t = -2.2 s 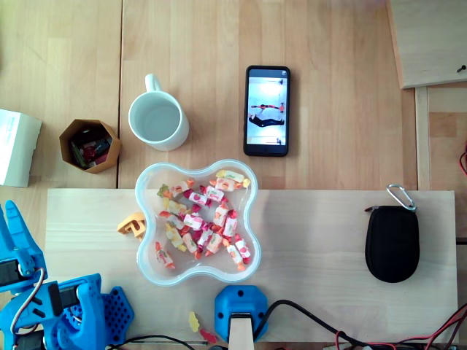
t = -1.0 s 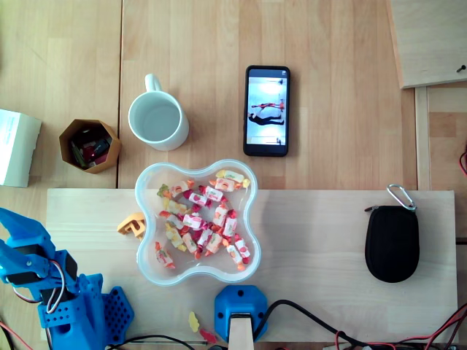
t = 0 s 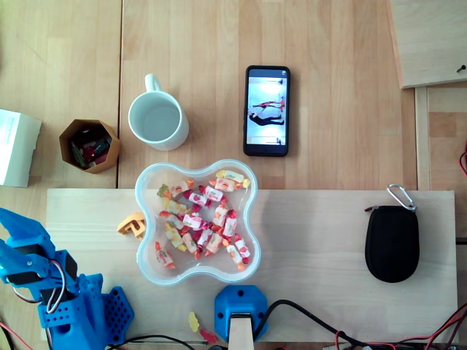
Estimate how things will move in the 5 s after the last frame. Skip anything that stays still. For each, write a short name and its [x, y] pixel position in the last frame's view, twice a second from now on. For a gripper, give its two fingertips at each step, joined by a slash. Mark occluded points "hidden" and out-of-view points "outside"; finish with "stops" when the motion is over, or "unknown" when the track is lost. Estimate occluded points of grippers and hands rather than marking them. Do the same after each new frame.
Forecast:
gripper: outside outside outside [92, 188]/[104, 186] [127, 205]/[143, 210] [125, 221]/[141, 226] [120, 210]/[137, 213] [125, 185]/[126, 178] [127, 179]/[125, 172] [128, 178]/[126, 171] [181, 182]/[190, 172]

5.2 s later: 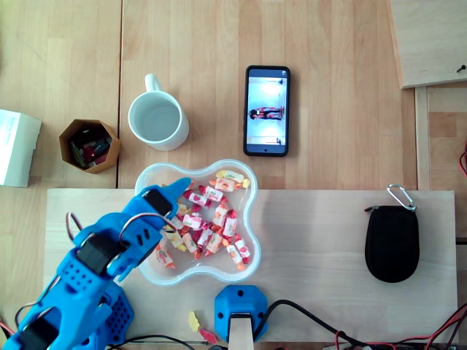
gripper: [177, 192]/[189, 180] [198, 220]/[212, 210] [181, 221]/[193, 207] [176, 218]/[185, 203] [180, 217]/[188, 201] [188, 210]/[195, 194] [188, 209]/[195, 194] [180, 219]/[188, 203] [184, 222]/[192, 207] [188, 225]/[196, 209] [184, 229]/[192, 214]

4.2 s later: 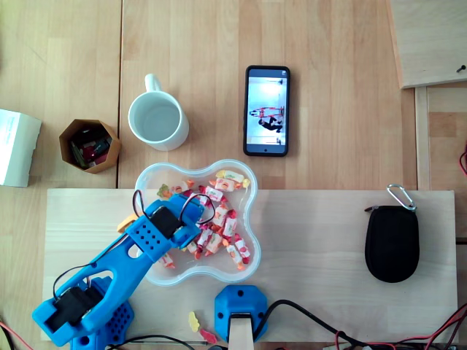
gripper: [188, 221]/[196, 206] [186, 227]/[194, 212] [185, 228]/[193, 213] [185, 228]/[193, 213] [185, 228]/[193, 213] [185, 228]/[193, 213] [185, 228]/[193, 213] [184, 230]/[192, 214] [184, 230]/[192, 215] [183, 230]/[187, 223] [184, 230]/[185, 227]

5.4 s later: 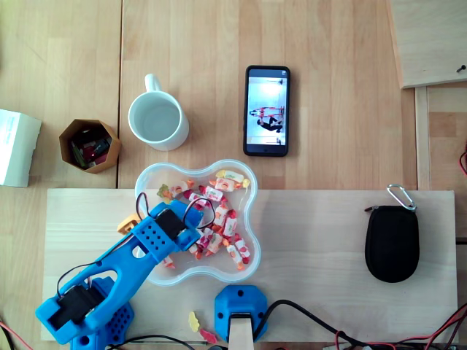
pink and white wrapped candy: hidden [204, 226] [204, 221] [205, 218] [203, 218] [191, 214] [165, 188] [145, 160] [136, 144] [132, 133] [135, 133]
gripper: [184, 229]/[184, 228] [190, 223]/[191, 222] [193, 219]/[193, 218] [194, 214]/[195, 213] [192, 213]/[192, 213] [185, 215]/[185, 214] [153, 187]/[153, 186] [130, 158]/[130, 157] [128, 135]/[128, 135] [122, 130]/[122, 130] [123, 131]/[123, 130]

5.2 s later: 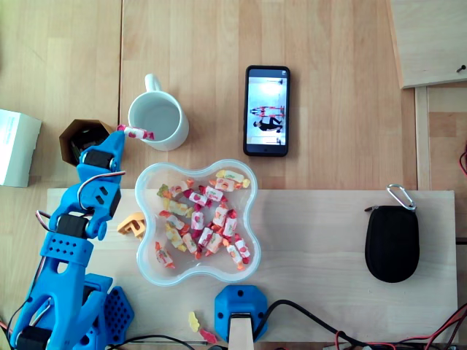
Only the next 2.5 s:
pink and white wrapped candy: [136, 133] [150, 124] [155, 116] stops
gripper: [123, 129]/[123, 129] [137, 120]/[137, 119] [142, 112]/[142, 111] [142, 112]/[142, 111] [143, 111]/[143, 98] [142, 109]/[142, 93]

